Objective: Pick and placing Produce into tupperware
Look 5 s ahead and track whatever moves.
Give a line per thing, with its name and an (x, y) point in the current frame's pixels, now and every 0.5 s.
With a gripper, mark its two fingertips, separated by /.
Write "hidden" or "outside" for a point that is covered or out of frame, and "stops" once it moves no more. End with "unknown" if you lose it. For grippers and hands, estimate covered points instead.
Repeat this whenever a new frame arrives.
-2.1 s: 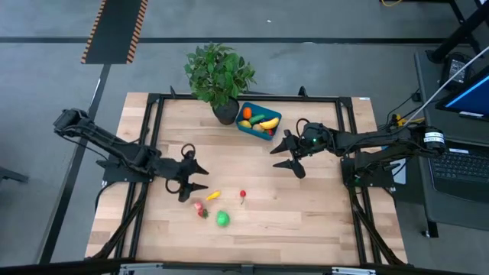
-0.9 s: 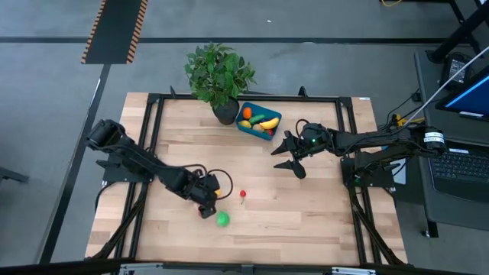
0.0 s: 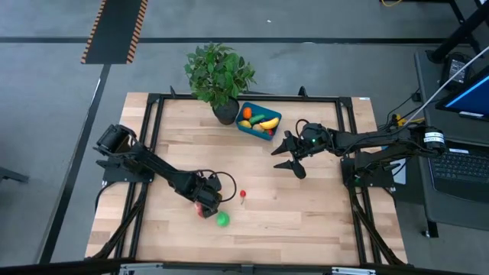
small yellow toy banana: hidden hidden hidden hidden (220, 185) (215, 183) (215, 191) (218, 196) (222, 181) (225, 183) (254, 173)
robot's left gripper: (209, 190)/(213, 200) (210, 190)/(213, 198) (212, 194)/(213, 195) (214, 195)/(214, 195) (220, 188)/(220, 189) (217, 182)/(217, 183) (218, 193)/(218, 193) (224, 197)/(224, 197) (226, 182)/(226, 182) (229, 183)/(229, 183) (254, 173)/(254, 173)
robot's right gripper: (274, 167)/(271, 155) (274, 167)/(272, 155) (274, 167)/(272, 156) (273, 166)/(270, 153) (284, 167)/(280, 154) (298, 172)/(293, 159) (311, 185)/(303, 172) (315, 193)/(306, 180) stops

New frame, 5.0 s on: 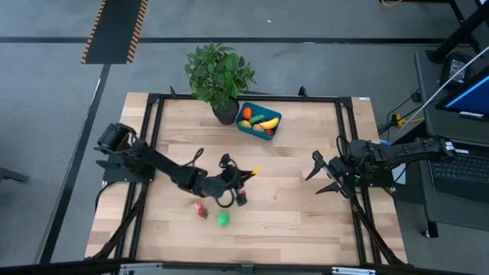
small yellow toy banana: (254, 173) (258, 160) (258, 140) (256, 127) (257, 124) (264, 124) hidden hidden hidden hidden hidden
robot's left gripper: (254, 173)/(254, 173) (260, 159)/(260, 159) (258, 142)/(258, 142) (256, 130)/(256, 130) (255, 126)/(255, 126) (261, 127)/(261, 127) (262, 120)/(262, 120) (257, 123)/(257, 123) (256, 123)/(256, 123) stops

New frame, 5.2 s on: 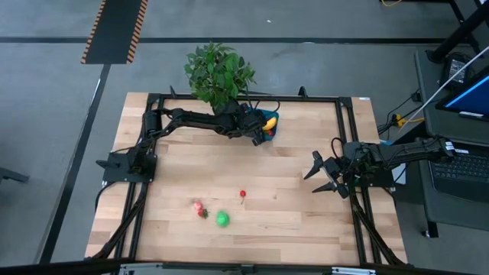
robot's left gripper: (257, 119)/(260, 124) (260, 123)/(262, 128) (259, 136)/(260, 140) (260, 147)/(261, 149) (252, 163)/(252, 164) (234, 174)/(234, 175) (219, 188)/(219, 189) (217, 194)/(216, 196) (219, 187)/(219, 190) (220, 175)/(219, 185) (221, 181)/(220, 193)

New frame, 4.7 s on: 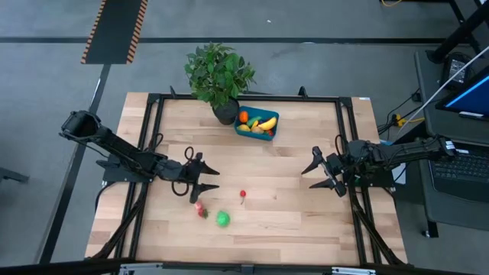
pink toy peach: (198, 205) hidden hidden hidden hidden hidden hidden hidden hidden hidden (209, 183)
robot's left gripper: (220, 175)/(219, 186) (215, 184)/(214, 196) (207, 195)/(207, 207) (198, 201)/(196, 213) (198, 201)/(196, 212) (198, 201)/(196, 211) (199, 201)/(197, 211) (199, 205)/(199, 210) (198, 205)/(198, 209) (203, 199)/(203, 202) (209, 183)/(209, 186)

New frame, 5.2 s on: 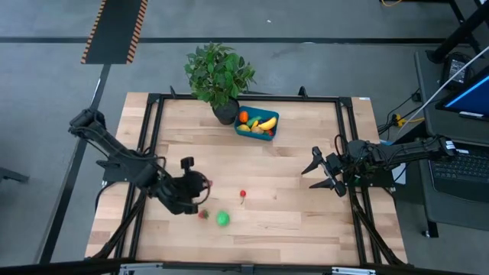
pink toy peach: (209, 183) (211, 193) (214, 194) (217, 190) (224, 174) (236, 164) (248, 154) (256, 139) (261, 133) hidden hidden
robot's left gripper: (209, 182)/(210, 185) (218, 198)/(217, 200) (218, 195)/(217, 198) (220, 193)/(219, 195) (225, 172)/(226, 174) (235, 170)/(236, 172) (250, 154)/(251, 156) (255, 137)/(257, 138) (262, 131)/(263, 132) (266, 129)/(267, 130) (266, 129)/(266, 131)

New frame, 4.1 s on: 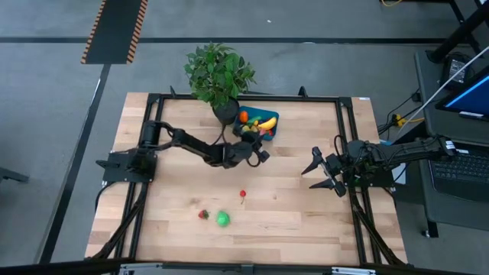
pink toy peach: (262, 132) hidden hidden hidden hidden hidden hidden hidden (251, 124) stops
robot's left gripper: (263, 131)/(264, 132) (268, 130)/(269, 131) (265, 128)/(266, 129) (258, 124)/(259, 126) (256, 124)/(258, 126) (255, 122)/(259, 127) (258, 124)/(261, 129) (257, 131)/(259, 136) (247, 163)/(249, 168) (232, 186)/(232, 189) (223, 204)/(223, 207)
robot's right gripper: (309, 188)/(302, 175) (309, 188)/(302, 175) (309, 188)/(302, 175) (309, 188)/(302, 175) (309, 188)/(302, 175) (309, 188)/(302, 175) (309, 188)/(302, 175) (309, 188)/(302, 175) (308, 188)/(301, 175) (303, 188)/(296, 175) (298, 189)/(291, 176)

